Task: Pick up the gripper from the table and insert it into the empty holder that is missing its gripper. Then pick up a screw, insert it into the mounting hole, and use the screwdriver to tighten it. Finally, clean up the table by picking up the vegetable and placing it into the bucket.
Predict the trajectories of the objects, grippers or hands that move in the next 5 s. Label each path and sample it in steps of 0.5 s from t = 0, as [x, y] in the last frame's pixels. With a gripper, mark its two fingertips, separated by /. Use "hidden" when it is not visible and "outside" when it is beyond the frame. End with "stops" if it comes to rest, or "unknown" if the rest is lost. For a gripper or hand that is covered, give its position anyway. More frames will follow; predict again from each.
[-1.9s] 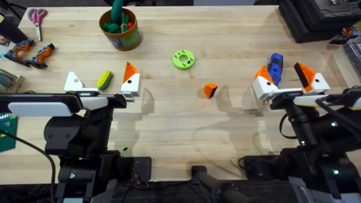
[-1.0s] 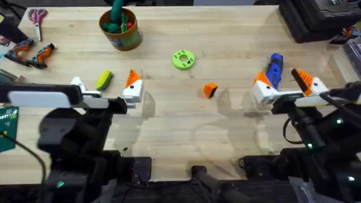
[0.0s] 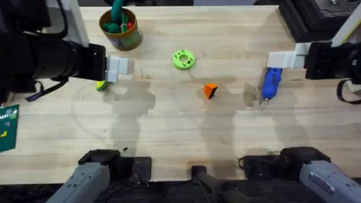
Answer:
left gripper: [82, 69]/[130, 68] [83, 77]/[125, 78] [83, 85]/[120, 87] [87, 72]/[127, 71] [98, 39]/[146, 43] [111, 52]/[157, 63] [123, 64]/[167, 83] [134, 74]/[176, 99] [137, 75]/[178, 101] [139, 76]/[180, 103] [140, 76]/[181, 104]
right gripper: [271, 63]/[306, 63] [271, 63]/[306, 63] [271, 63]/[306, 63] [271, 63]/[306, 63] [271, 63]/[306, 63] [271, 63]/[306, 63] [271, 63]/[306, 63] [271, 63]/[306, 63] [271, 63]/[306, 63] [271, 63]/[306, 63] [256, 71]/[287, 68]

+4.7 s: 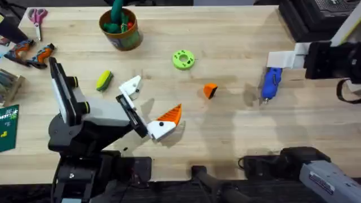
orange gripper finger piece: [210, 90] hidden hidden hidden hidden hidden [209, 63] [188, 71] [168, 78] [164, 82] [160, 86]
right gripper: [271, 63]/[306, 63] [246, 76]/[274, 72] [221, 89]/[243, 81] [202, 97]/[218, 86] [205, 84]/[217, 78] [208, 72]/[216, 71] [207, 63]/[212, 66] [187, 68]/[192, 73] [168, 73]/[172, 81] [165, 77]/[169, 85] [161, 81]/[166, 89]

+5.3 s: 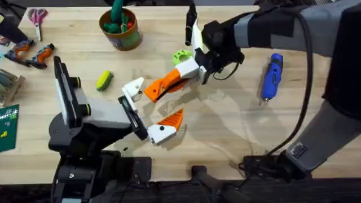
orange gripper finger piece: [158, 89] [153, 88] [151, 87] [149, 88] [147, 90] [147, 90] [144, 88] [142, 86] [142, 86] [143, 87] [149, 90]
left gripper: [143, 78]/[183, 108] [143, 78]/[183, 108] [142, 77]/[183, 107] [143, 78]/[183, 108] [143, 78]/[183, 108] [143, 78]/[183, 108] [141, 78]/[181, 105] [139, 77]/[179, 101] [139, 77]/[179, 101] [161, 82]/[180, 104] [166, 86]/[184, 112]
right gripper: [160, 83]/[164, 92] [155, 82]/[160, 91] [152, 81]/[157, 89] [150, 83]/[156, 92] [148, 83]/[154, 93] [148, 84]/[153, 93] [143, 83]/[149, 92] [140, 81]/[147, 90] [140, 81]/[147, 90] [141, 81]/[150, 92] [145, 79]/[157, 95]

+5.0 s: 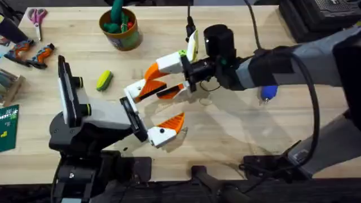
right gripper: [145, 79]/[157, 95] [183, 49]/[186, 62] [188, 44]/[202, 48] [185, 57]/[200, 53] [182, 62]/[196, 56] [180, 65]/[194, 58] [180, 68]/[192, 60] [181, 67]/[191, 61] [185, 64]/[190, 61] [186, 64]/[189, 61] [183, 66]/[190, 61]

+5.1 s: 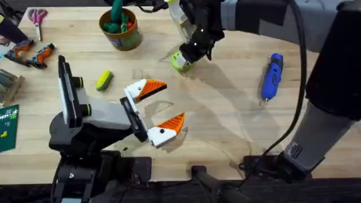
small black screw: hidden hidden [189, 65] hidden [189, 65] [191, 64] [192, 49] [163, 54] hidden hidden hidden
right gripper: [183, 67]/[191, 61] [183, 67]/[191, 61] [182, 67]/[192, 61] [182, 69]/[191, 63] [187, 67]/[190, 64] [188, 64]/[192, 62] [190, 48]/[193, 46] [161, 53]/[165, 51] [144, 64]/[147, 64] [134, 81]/[138, 80] [135, 87]/[139, 86]

